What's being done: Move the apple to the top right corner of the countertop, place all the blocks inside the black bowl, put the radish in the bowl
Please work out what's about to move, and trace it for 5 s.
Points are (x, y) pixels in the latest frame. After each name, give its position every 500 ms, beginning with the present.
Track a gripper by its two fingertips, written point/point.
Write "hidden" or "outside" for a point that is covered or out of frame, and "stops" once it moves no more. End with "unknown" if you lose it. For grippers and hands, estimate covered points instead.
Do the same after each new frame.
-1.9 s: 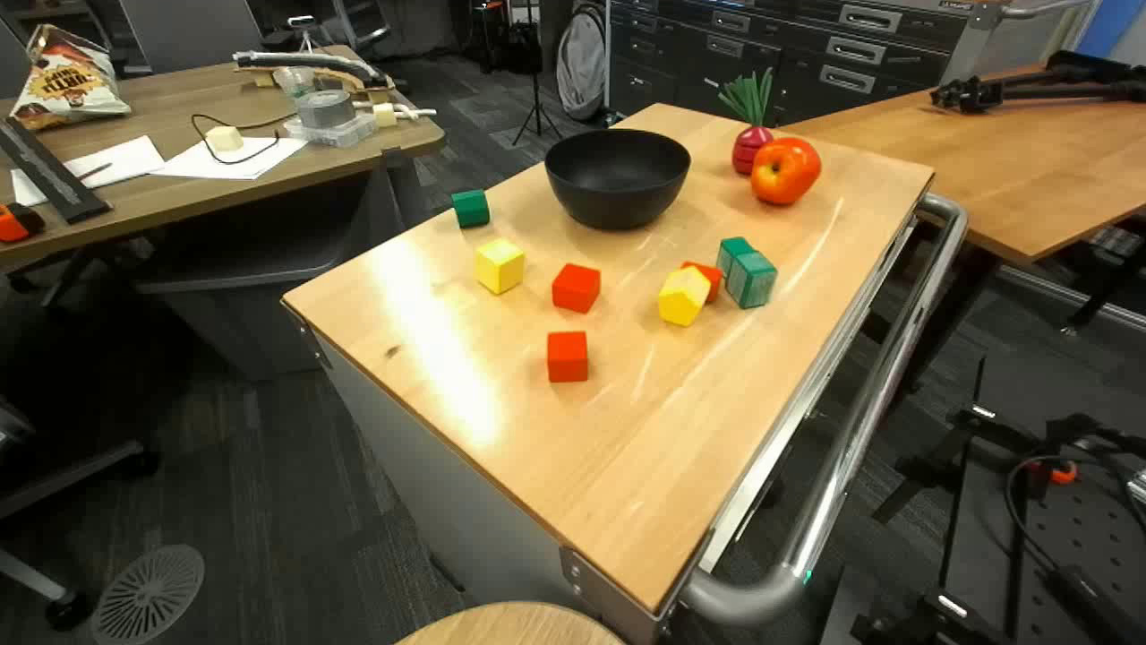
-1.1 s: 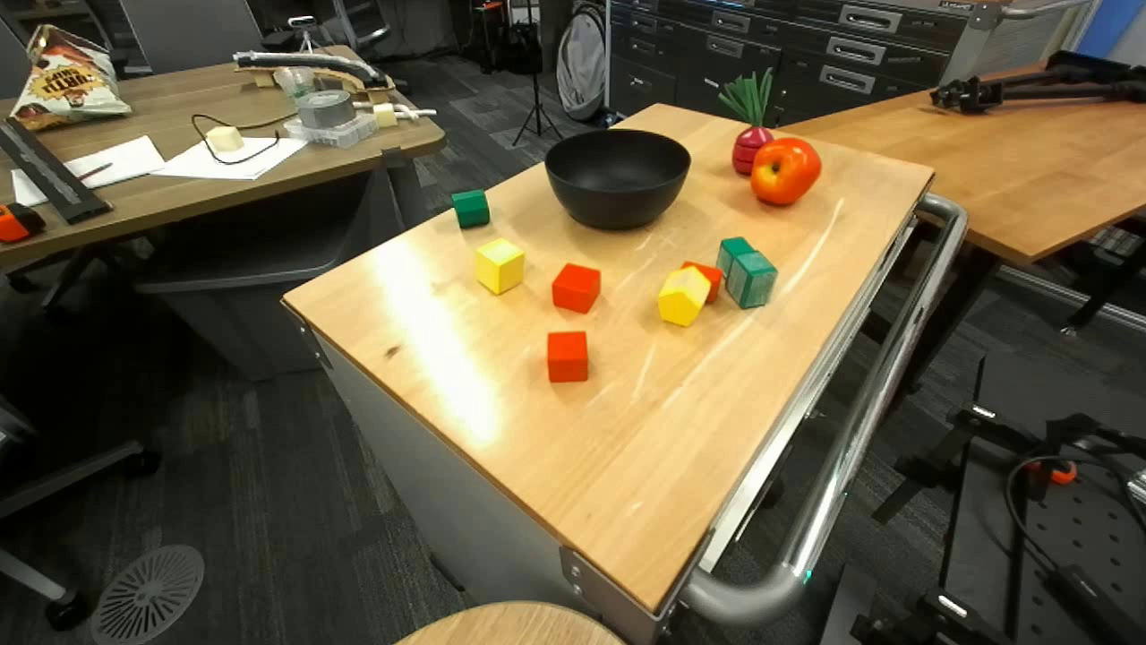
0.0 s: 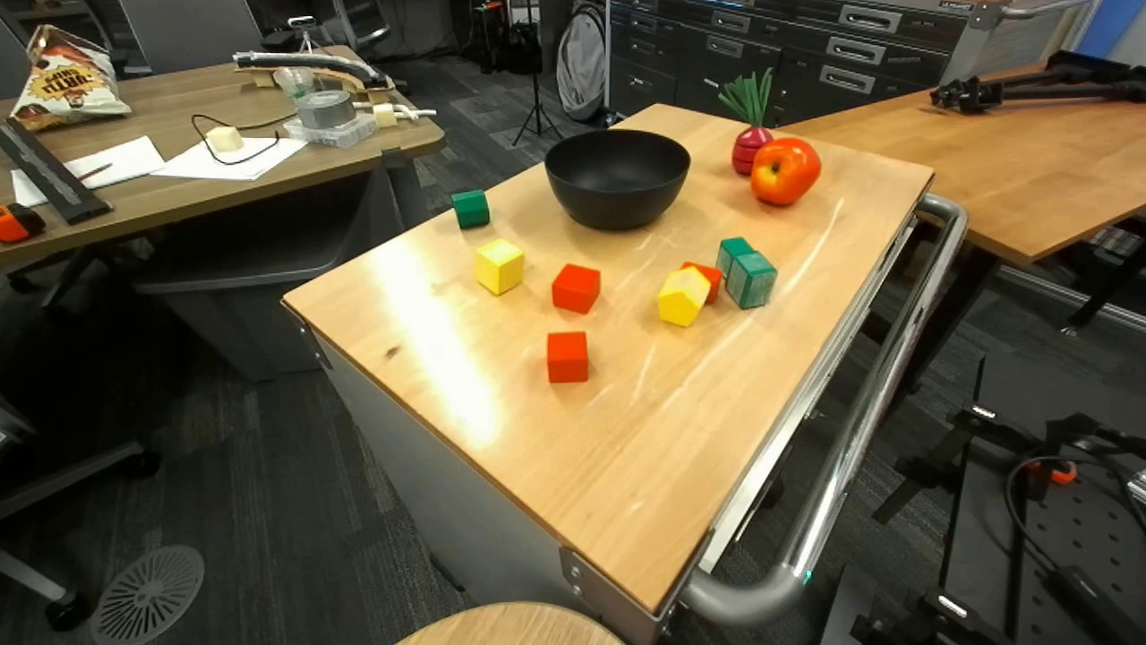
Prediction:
red apple: (786, 170) (786, 170) (786, 170) (786, 170) (786, 170) (786, 170) (786, 170) (786, 170) (779, 173) (767, 177) (763, 166)
gripper: outside outside outside outside (840, 1)/(796, 9) (817, 99)/(774, 116) (829, 110)/(785, 130) (827, 148)/(783, 168) (808, 157)/(767, 178) (794, 175)/(763, 192) (793, 174)/(762, 190)

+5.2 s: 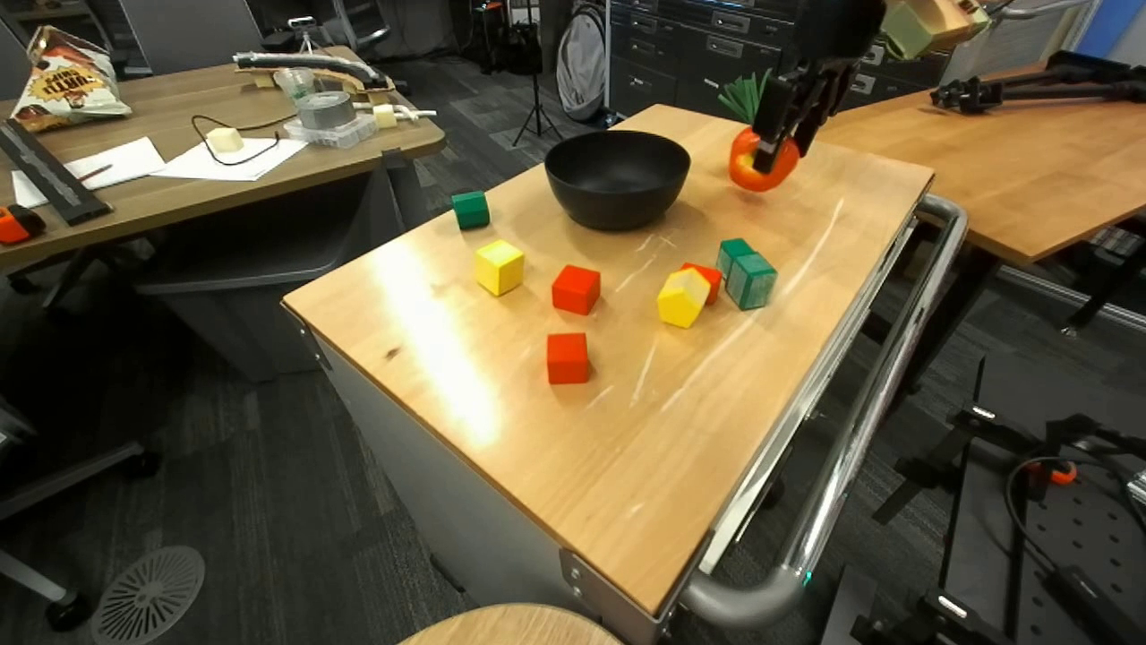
red apple: (763, 158) (759, 32) (705, 23) (678, 57) (670, 95) (670, 105) stops
gripper: (793, 157)/(763, 172) (791, 27)/(760, 37) (733, 22)/(705, 40) (704, 49)/(677, 69) (694, 90)/(669, 110) (693, 99)/(669, 119) (691, 102)/(665, 122) (695, 91)/(660, 116) (711, 47)/(671, 55) outside outside

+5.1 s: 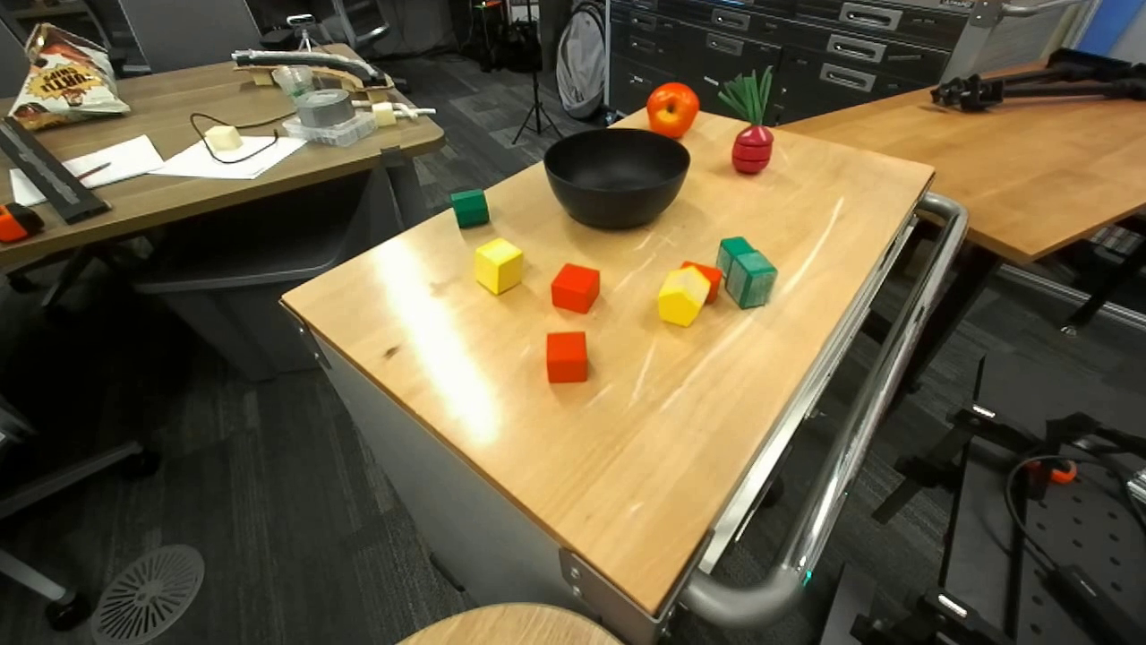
gripper: outside outside outside/(531, 23) (548, 9)/(525, 44) (493, 89)/(472, 129) (475, 149)/(456, 189) (495, 200)/(482, 236) (497, 228)/(491, 246) (484, 213)/(474, 241) (480, 198)/(467, 240) (485, 210)/(468, 253)

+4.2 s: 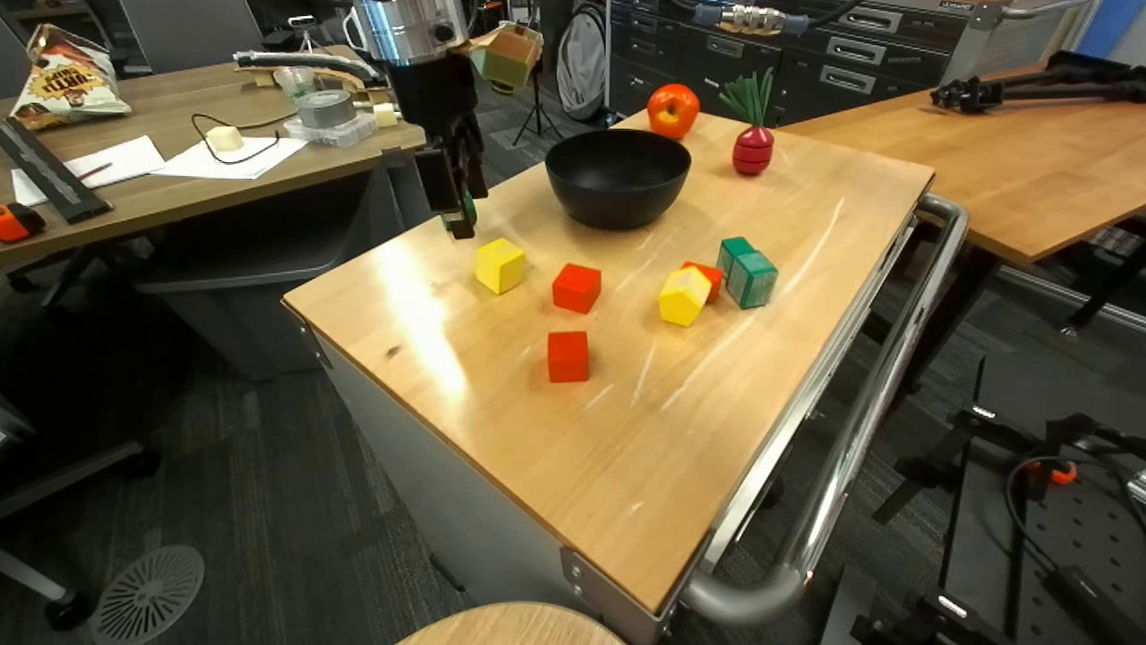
green cylinder block: (458, 211) (458, 211) (458, 210) (462, 203) (478, 172) (495, 141) (529, 119) (618, 139) (670, 180) (663, 192) (663, 192)
black bowl: (618, 177) (618, 177) (618, 177) (618, 177) (618, 177) (618, 177) (618, 177) (624, 174) (639, 171) stops
gripper: (480, 202)/(466, 239) (481, 204)/(467, 246) (484, 207)/(464, 249) (476, 211)/(460, 240) (474, 213)/(461, 234) (497, 155)/(483, 173) (558, 123)/(539, 137) (647, 144)/(625, 156) (703, 177)/(676, 194) (693, 121)/(655, 147) (596, 91)/(568, 128)

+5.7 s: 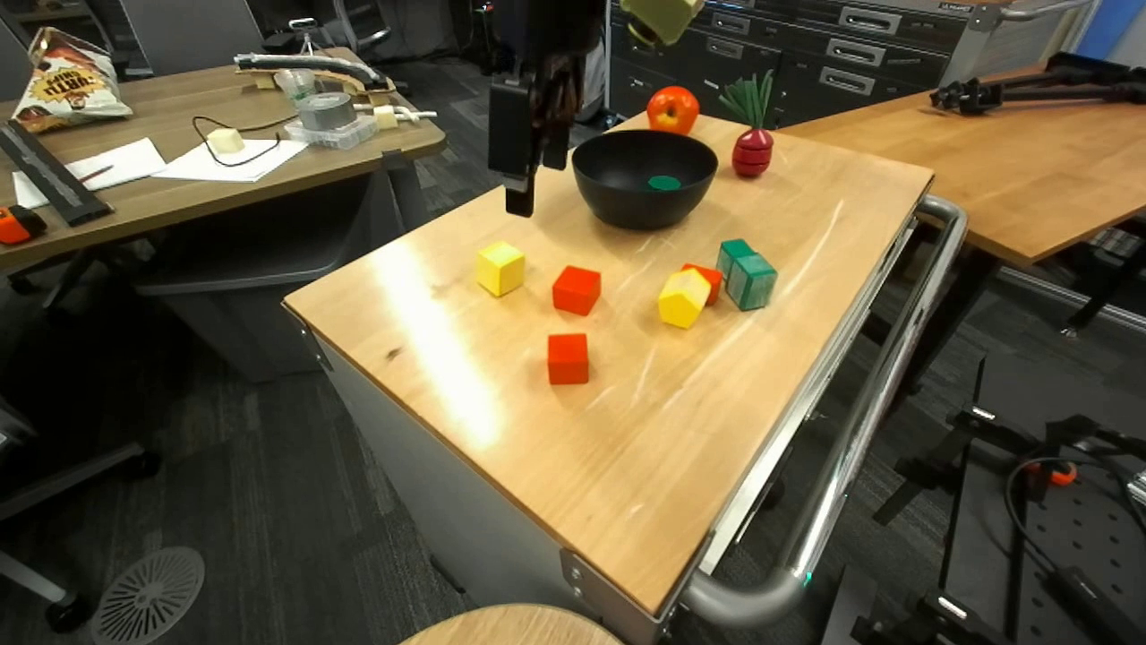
yellow cube block: (500, 267) (499, 267) (496, 267) (489, 260) (489, 260) (489, 260) (488, 258) (475, 256) (458, 258) stops
gripper: (553, 169)/(520, 212) (536, 227)/(485, 268) (511, 255)/(480, 276) (498, 243)/(490, 248) (529, 205)/(488, 238) (521, 199)/(486, 253) (516, 222)/(507, 267) (509, 254)/(508, 270) (493, 259)/(493, 261) (487, 235)/(481, 263) (478, 222)/(454, 268)

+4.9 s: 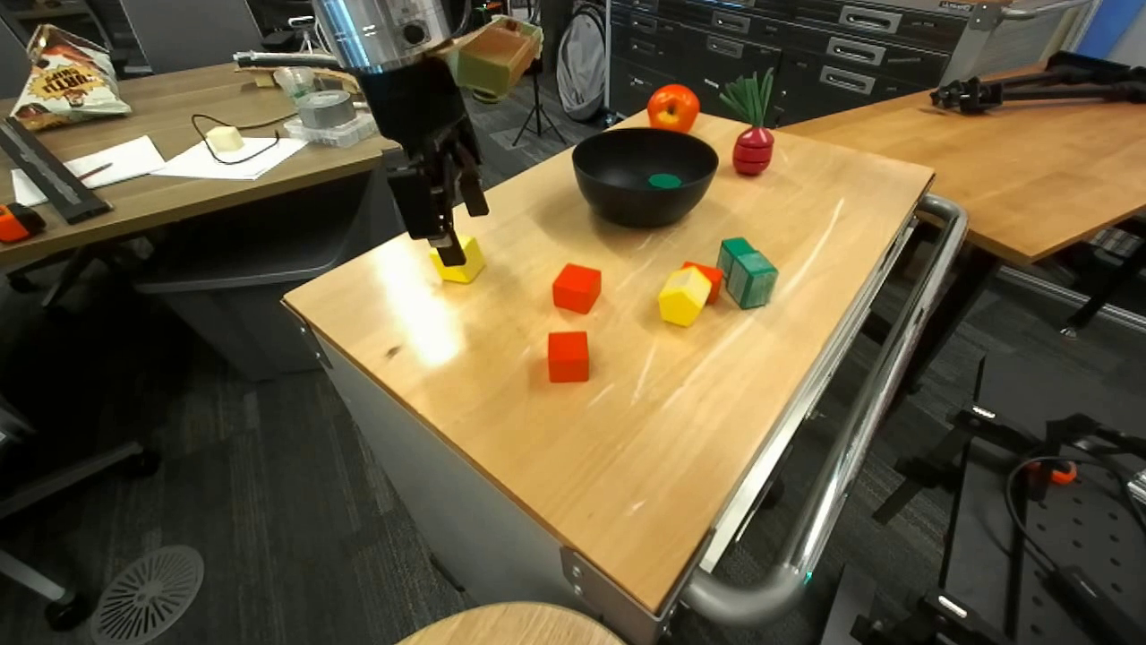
yellow cube block: (457, 258) (460, 256) (479, 224) (531, 165) (606, 158) (660, 157) (631, 183) (623, 190) stops
gripper: (479, 220)/(457, 265) (473, 249)/(448, 290) (476, 239)/(461, 263) (526, 144)/(514, 169) (619, 103)/(604, 122) (660, 160)/(644, 176) (638, 146)/(611, 173) (609, 146)/(593, 180) (589, 181)/(578, 229) (581, 232)/(571, 283) (570, 253)/(558, 306)

